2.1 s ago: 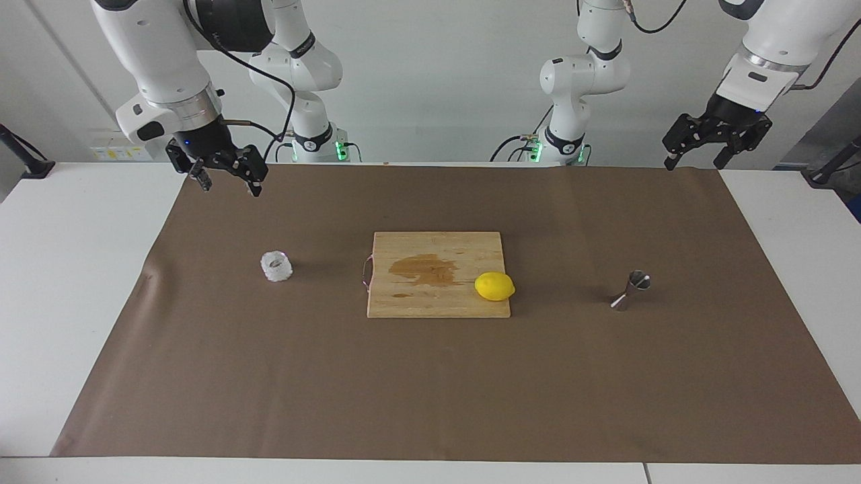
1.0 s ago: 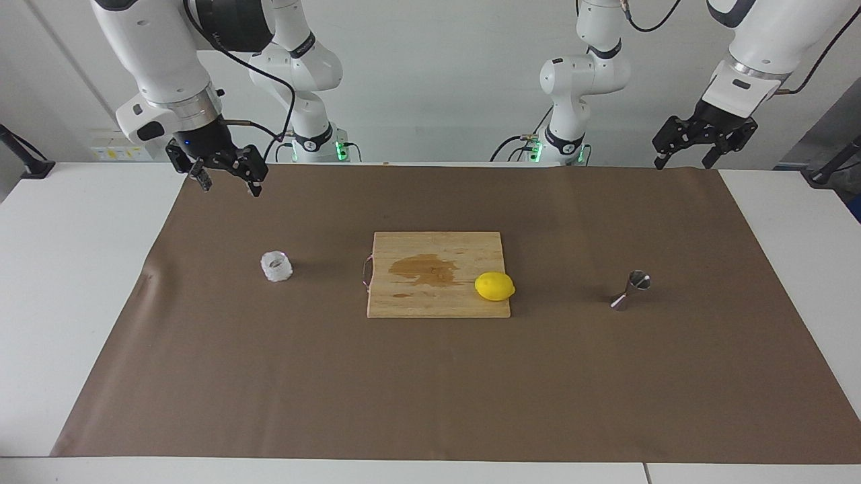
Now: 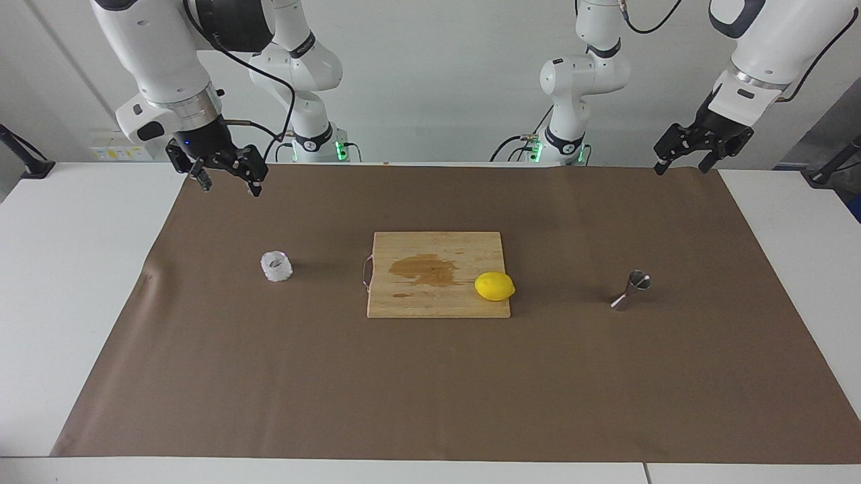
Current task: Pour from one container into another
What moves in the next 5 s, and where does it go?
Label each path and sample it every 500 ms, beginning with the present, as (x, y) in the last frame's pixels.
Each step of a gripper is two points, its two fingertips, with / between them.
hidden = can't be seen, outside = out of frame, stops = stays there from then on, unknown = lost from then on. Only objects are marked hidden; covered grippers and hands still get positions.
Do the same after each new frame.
robot's left gripper: (661, 171)/(703, 169) (655, 199)/(688, 195) (653, 218)/(675, 208) (650, 243)/(660, 230) (648, 265)/(644, 246) (660, 275)/(646, 247) (658, 292)/(642, 259) (657, 296)/(640, 263) stops

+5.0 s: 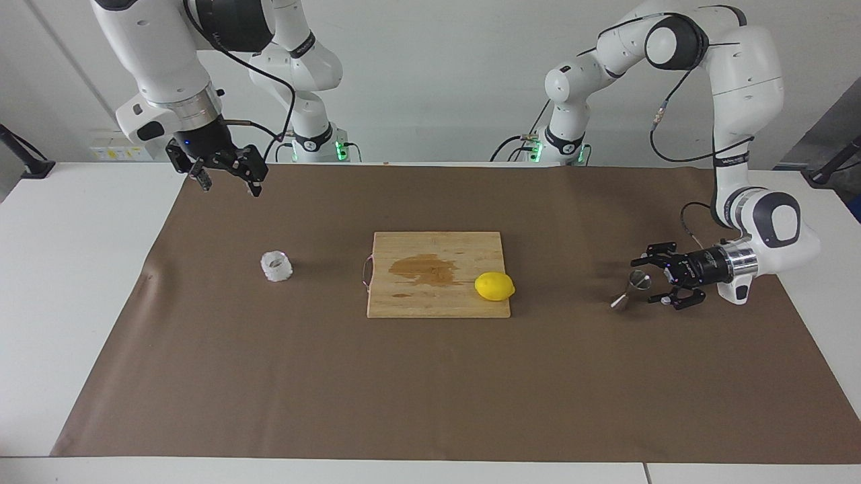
metal jigger: (631, 289) (631, 289) (631, 289) (631, 289) (631, 289) (630, 289) (627, 289) (611, 278) (550, 277) (478, 268) (431, 262)
robot's left gripper: (651, 300)/(634, 267) (647, 299)/(631, 268) (646, 299)/(630, 268) (644, 298)/(630, 270) (643, 298)/(629, 271) (637, 293)/(629, 276) (635, 293)/(627, 275) (621, 281)/(613, 262) (555, 281)/(549, 261) (476, 272)/(473, 252) (426, 264)/(424, 246)

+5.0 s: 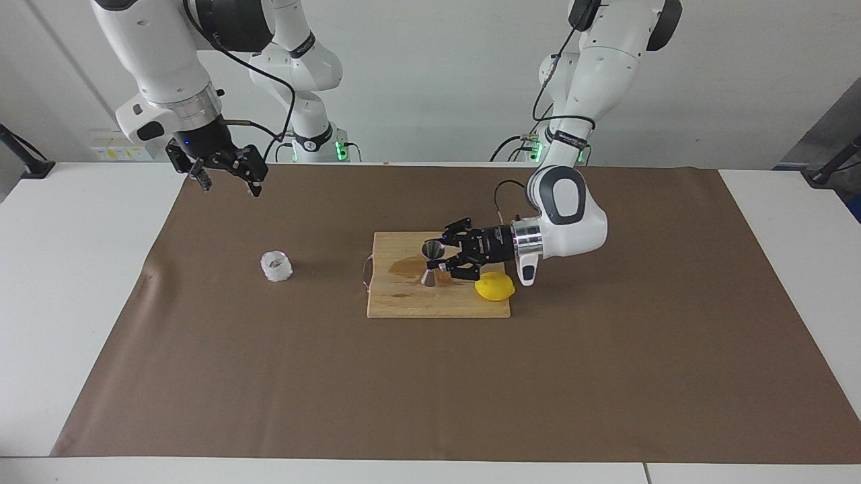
metal jigger: (432, 262) (411, 253) (407, 252) (409, 254) stops
robot's left gripper: (428, 265)/(426, 247) (406, 254)/(404, 238) (403, 253)/(400, 238) (405, 256)/(401, 240) (406, 258)/(402, 242) (411, 262)/(404, 238) (423, 269)/(415, 241) (460, 270)/(457, 248) (482, 270)/(494, 257) (510, 278)/(533, 270) (536, 272)/(570, 266)

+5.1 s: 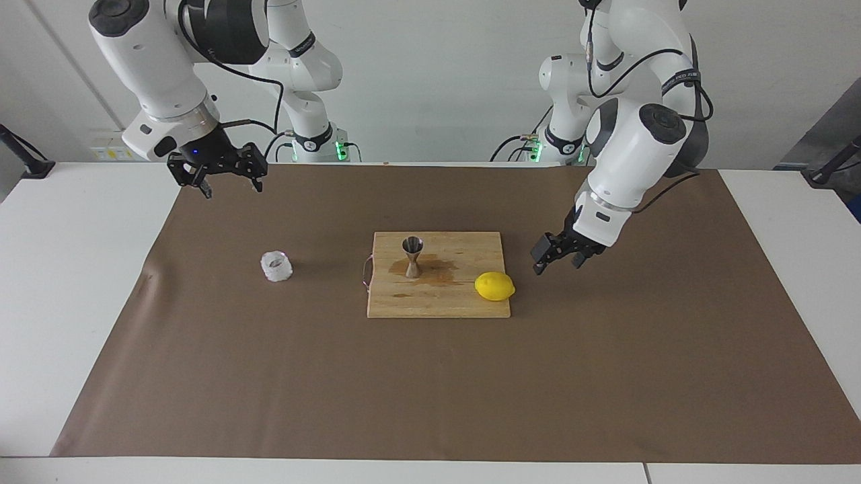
small clear cup: (276, 266) (276, 266) (276, 266) (276, 266) (276, 266) (276, 266) (277, 264) (281, 261) (302, 251) (340, 244) (373, 242)
robot's left gripper: (539, 271)/(575, 265) (597, 264)/(638, 263) (634, 222)/(678, 220) (637, 214)/(682, 214) (642, 214)/(687, 214) (638, 196)/(683, 197) (631, 186)/(678, 188) stops
robot's right gripper: (212, 194)/(259, 188) (235, 223)/(269, 197) (256, 250)/(273, 218) (260, 268)/(272, 238) (266, 274)/(276, 244) (271, 278)/(280, 249) (280, 280)/(287, 256) (284, 276)/(288, 261) (306, 266)/(311, 249) (344, 261)/(350, 244) (371, 258)/(378, 241)

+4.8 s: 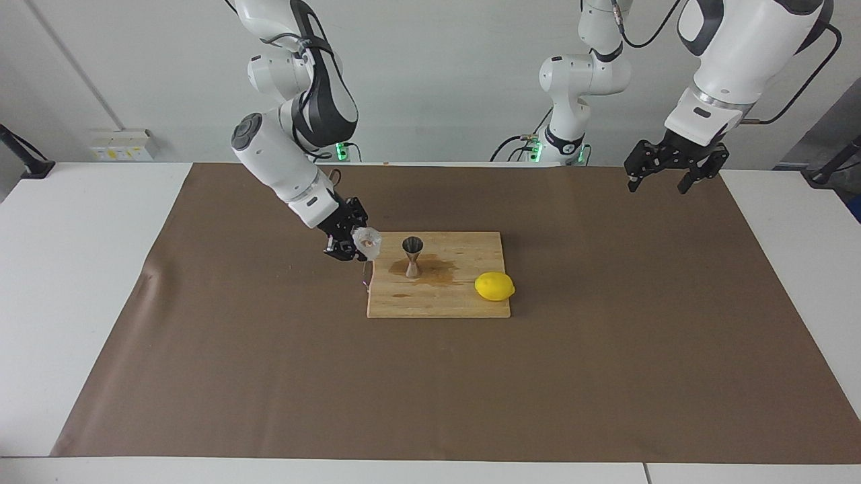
small clear cup: (366, 243) (385, 240) (388, 238) (387, 240) (392, 243) (398, 243) (400, 244) (399, 244) (398, 244) (396, 239) (390, 233)
robot's right gripper: (365, 259)/(371, 242) (380, 255)/(387, 239) (379, 255)/(384, 241) (380, 256)/(382, 243) (389, 257)/(386, 245) (399, 255)/(394, 244) (399, 257)/(392, 247) (399, 258)/(390, 249) (396, 257)/(387, 249) (395, 253)/(388, 245) (390, 244)/(387, 234)

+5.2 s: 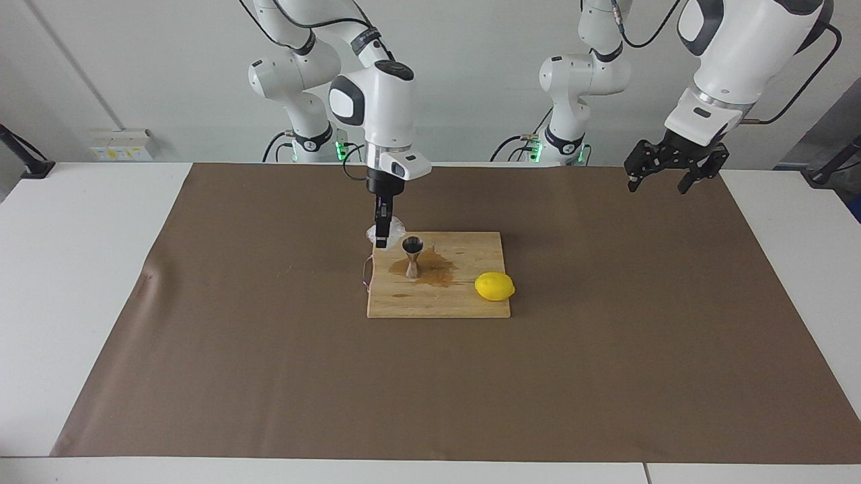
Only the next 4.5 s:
small clear cup: (386, 233) (353, 246) (322, 260) (300, 265) stops
robot's right gripper: (380, 248)/(381, 236) (346, 263)/(350, 248) (318, 278)/(323, 262) (302, 279)/(308, 263) (291, 283)/(301, 259) (282, 278)/(298, 248) (260, 248)/(289, 221) (247, 227)/(291, 215) (225, 195)/(272, 193) (224, 188)/(271, 187)

